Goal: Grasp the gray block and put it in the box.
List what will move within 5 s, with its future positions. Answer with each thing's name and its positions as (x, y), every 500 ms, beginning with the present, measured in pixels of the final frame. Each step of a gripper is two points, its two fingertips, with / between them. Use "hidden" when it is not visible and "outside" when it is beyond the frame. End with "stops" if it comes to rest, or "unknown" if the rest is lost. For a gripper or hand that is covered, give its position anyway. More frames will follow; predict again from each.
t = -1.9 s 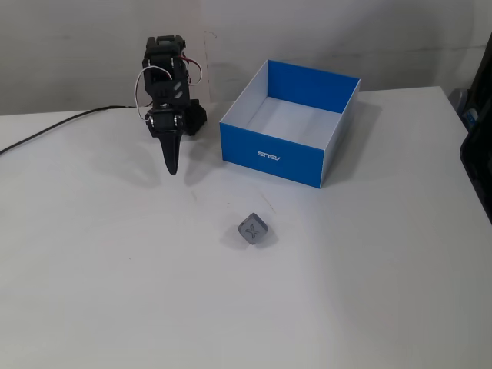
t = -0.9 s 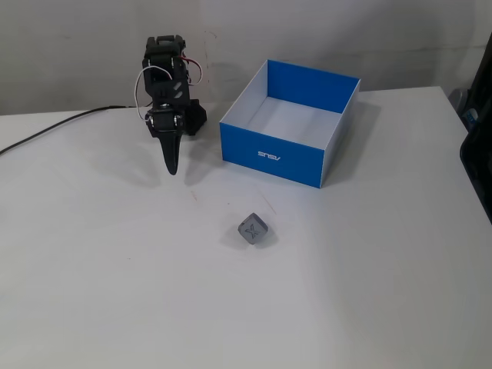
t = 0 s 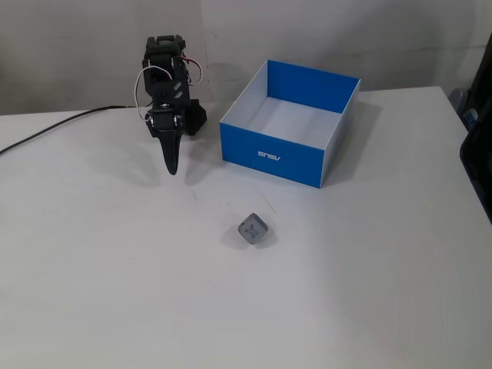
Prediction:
black gripper: (173, 175)/(175, 172) (175, 175)/(176, 172) (175, 175)/(177, 172) (187, 170)/(193, 169) (199, 165)/(208, 165) (199, 154)/(214, 155) (196, 153)/(212, 152) (195, 164)/(212, 159) (193, 175)/(213, 167) (201, 190)/(220, 179) (211, 205)/(229, 190)

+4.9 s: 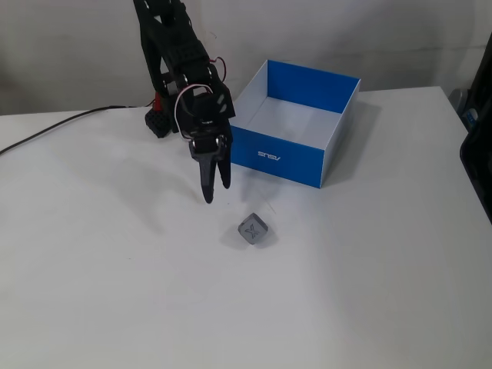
gray block: (253, 228) (253, 228) (253, 228) (253, 228) (254, 225) (256, 223) (258, 207) (260, 182) (263, 157) (277, 122) (290, 91)
black gripper: (209, 203)/(227, 188) (220, 214)/(236, 197) (229, 224)/(243, 205) (231, 230)/(245, 209) (239, 233)/(250, 212) (248, 236)/(255, 214) (254, 221)/(259, 201) (258, 195)/(261, 177) (261, 170)/(263, 152) (278, 135)/(275, 119) (294, 102)/(286, 91)

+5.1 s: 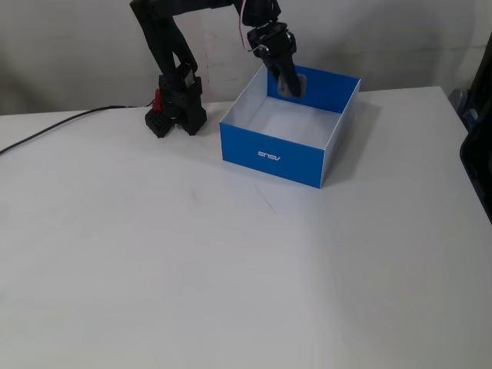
gray block: (292, 85) (283, 100) (273, 114) hidden hidden hidden hidden hidden hidden hidden hidden
black gripper: (298, 96)/(288, 86) (288, 111)/(279, 101) (279, 126)/(271, 116) (286, 128)/(272, 119) (296, 128)/(275, 120) (286, 115)/(284, 114) (275, 130)/(274, 127) (248, 153)/(248, 150) (220, 162)/(221, 160) (192, 172)/(193, 169) (188, 177)/(189, 174)

